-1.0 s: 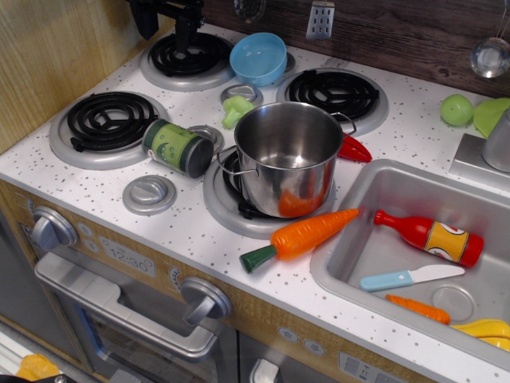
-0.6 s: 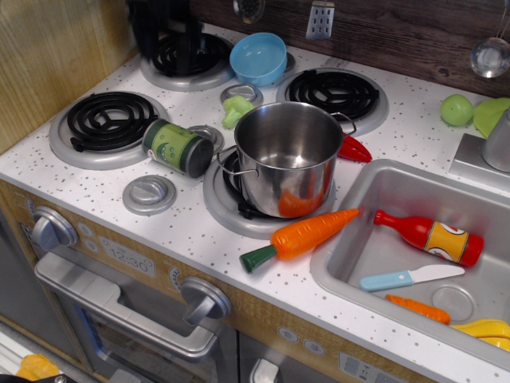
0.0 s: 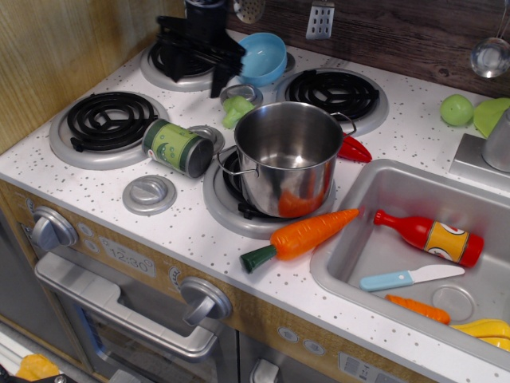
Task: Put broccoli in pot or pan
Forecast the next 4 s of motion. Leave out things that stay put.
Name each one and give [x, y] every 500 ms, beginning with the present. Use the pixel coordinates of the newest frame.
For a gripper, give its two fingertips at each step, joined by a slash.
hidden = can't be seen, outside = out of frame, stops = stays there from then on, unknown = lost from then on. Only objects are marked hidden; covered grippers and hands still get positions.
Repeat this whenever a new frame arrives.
green toy broccoli: [236, 110] [236, 110] [236, 110] [229, 108] [227, 101] [267, 67] [306, 33] [317, 60] [328, 87]
black robot gripper: [175, 81]/[214, 97] [211, 79]/[250, 95] [218, 92]/[256, 109] [211, 108]/[246, 122] [211, 109]/[238, 120] [246, 77]/[279, 91] [280, 45]/[320, 61] [289, 73]/[332, 90] [298, 102]/[344, 119]

